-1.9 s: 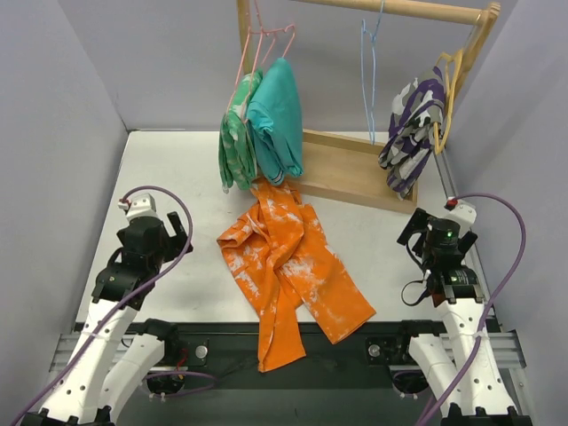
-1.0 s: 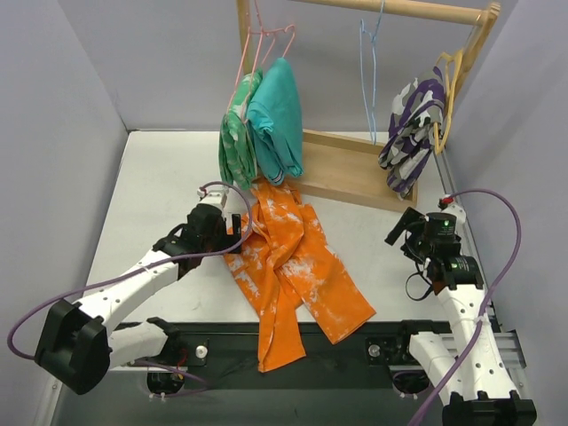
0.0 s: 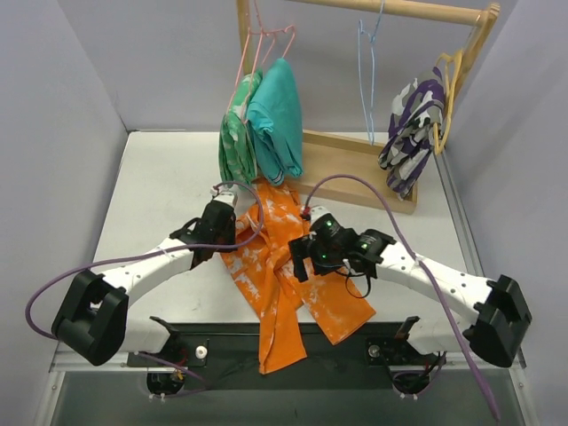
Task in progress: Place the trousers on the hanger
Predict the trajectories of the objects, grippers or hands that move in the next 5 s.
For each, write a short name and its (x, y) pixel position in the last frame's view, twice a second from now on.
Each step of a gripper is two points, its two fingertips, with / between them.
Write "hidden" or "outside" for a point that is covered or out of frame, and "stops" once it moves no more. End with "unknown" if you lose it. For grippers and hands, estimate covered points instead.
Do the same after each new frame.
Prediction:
orange tie-dye trousers: (286, 269) (283, 271) (268, 260) (232, 263) (218, 248) (217, 245) (215, 246) (217, 246) (222, 247) (222, 239) (222, 239)
robot's left gripper: (232, 241)/(233, 241) (224, 245)/(226, 244) (181, 243)/(183, 242) (136, 224)/(137, 224) (142, 200)/(143, 200) (152, 215)/(154, 215) (153, 215)/(154, 214) (124, 212)/(125, 212) (115, 201)/(117, 201) (132, 201)/(133, 200) (135, 203)/(136, 203)
robot's right gripper: (295, 273)/(321, 263) (262, 286)/(284, 272) (305, 263)/(306, 262) (396, 235)/(396, 235) (398, 212)/(430, 218) (371, 267)/(393, 275) (369, 275)/(369, 275) (434, 239)/(435, 240) (459, 235)/(459, 235) (428, 232)/(448, 246) (420, 238)/(431, 250)

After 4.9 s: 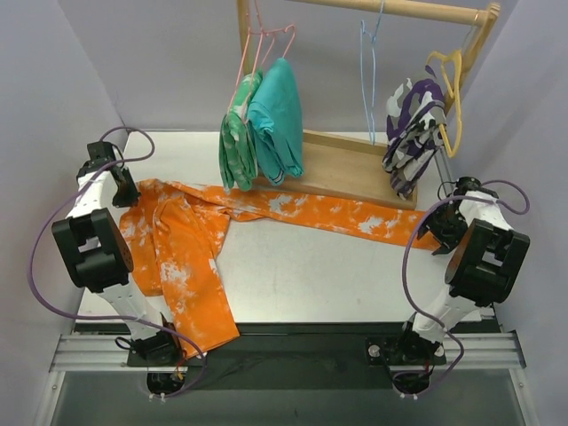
robot's left gripper: (134, 204)/(136, 203) (137, 204)/(138, 204) (132, 200)/(134, 199) (125, 201)/(126, 201) (121, 201)/(122, 200) (131, 196)/(132, 196) (137, 192)/(138, 191) (127, 196)/(148, 183) (141, 217)/(164, 203) (164, 217)/(183, 201) (163, 224)/(180, 207)
robot's right gripper: (420, 240)/(432, 252) (420, 242)/(427, 250) (431, 242)/(431, 242) (461, 238)/(461, 238) (462, 240)/(462, 240) (452, 223)/(452, 223) (445, 202)/(450, 211) (425, 199)/(438, 216) (400, 223)/(414, 240) (379, 217)/(393, 232) (385, 221)/(391, 228)

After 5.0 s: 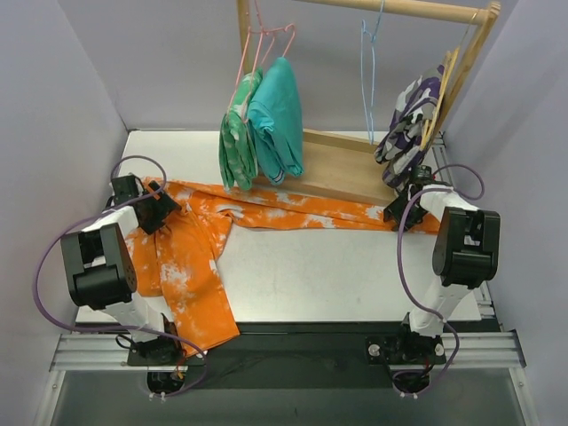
orange tie-dye trousers: (220, 240) (220, 254) (229, 259) (240, 259) (247, 256) (248, 256) (248, 256) (248, 256) (248, 256) (252, 256) (259, 251)
robot's left gripper: (163, 225)/(180, 208) (152, 245)/(166, 224) (145, 254)/(165, 235) (158, 249)/(180, 233) (155, 240)/(178, 224) (163, 258)/(187, 242) (135, 266)/(159, 246) (136, 262)/(160, 242) (143, 255)/(169, 238) (142, 256)/(168, 238) (139, 259)/(165, 241)
robot's right gripper: (386, 223)/(391, 228) (391, 245)/(391, 245) (398, 246)/(398, 246) (403, 226)/(403, 226) (398, 211)/(408, 222) (382, 229)/(400, 244) (284, 287)/(303, 283) (234, 337)/(251, 327) (220, 343)/(237, 334) (239, 328)/(240, 328) (337, 267)/(338, 268)

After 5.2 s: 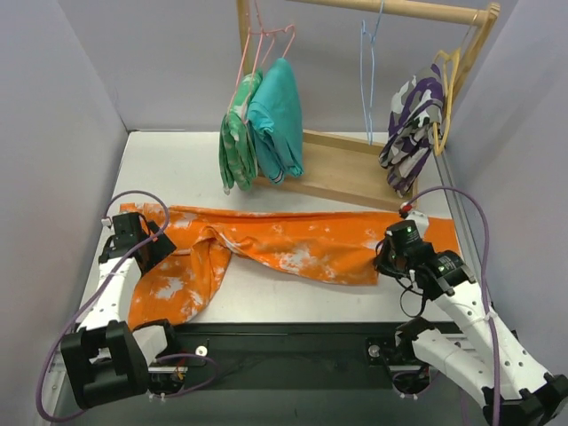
orange tie-dye trousers: (263, 248) (263, 249) (264, 245) (264, 244) (264, 244) (265, 244) (266, 245) (268, 246) (270, 243) (273, 239) (273, 239)
robot's left gripper: (147, 269)/(171, 249) (146, 275)/(165, 252) (145, 255)/(164, 234) (147, 249)/(166, 228) (144, 245)/(164, 224) (145, 246)/(165, 225) (145, 250)/(165, 229) (145, 252)/(165, 230) (145, 238)/(165, 218) (136, 238)/(159, 217) (119, 292)/(136, 270)
robot's right gripper: (375, 263)/(377, 264) (434, 248)/(436, 249) (453, 249)/(458, 254) (411, 265)/(425, 288) (407, 277)/(414, 290) (405, 277)/(407, 281) (419, 279)/(420, 279) (440, 300)/(440, 301) (439, 229)/(449, 243) (415, 257)/(430, 275) (412, 270)/(424, 290)

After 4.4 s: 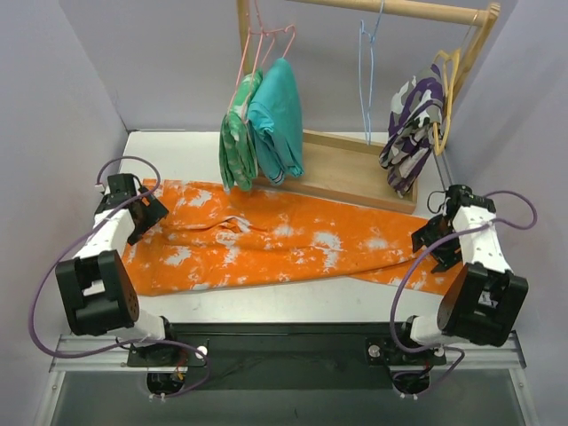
robot's left gripper: (141, 236)/(164, 216) (119, 289)/(138, 266) (120, 297)/(132, 278) (130, 292)/(134, 283) (131, 286)/(133, 283) (132, 286)/(133, 282) (131, 275)/(131, 275) (121, 261)/(121, 261) (108, 271)/(108, 271) (109, 240)/(109, 240) (125, 198)/(125, 198)
robot's right gripper: (416, 253)/(431, 270) (413, 270)/(425, 290) (413, 270)/(424, 290) (417, 271)/(427, 291) (411, 285)/(421, 305) (412, 284)/(419, 300) (413, 286)/(413, 286) (429, 296)/(429, 296) (432, 305)/(432, 305) (445, 283)/(445, 283) (443, 248)/(443, 249)

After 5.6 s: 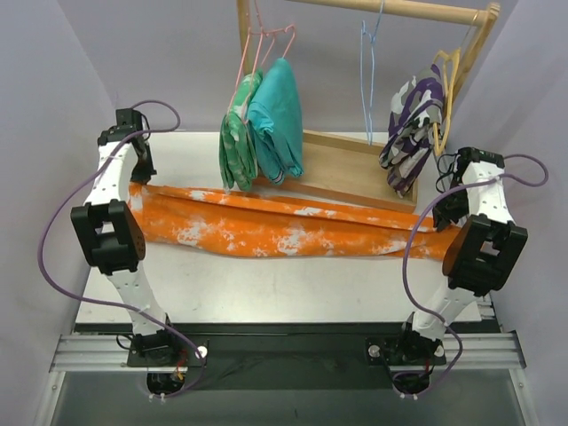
robot's left gripper: (142, 182)/(142, 182) (150, 181)/(150, 181) (127, 174)/(154, 169) (131, 197)/(159, 189) (123, 229)/(147, 213) (138, 233)/(155, 215) (146, 222)/(147, 221) (137, 223)/(139, 221) stops
robot's right gripper: (438, 230)/(439, 230) (435, 224)/(435, 224) (433, 202)/(447, 217) (417, 213)/(433, 230) (404, 230)/(422, 247) (402, 229)/(421, 246) (405, 244)/(421, 259) (423, 252)/(434, 265) (434, 248)/(443, 258) (446, 254)/(451, 261) (450, 257)/(451, 258)

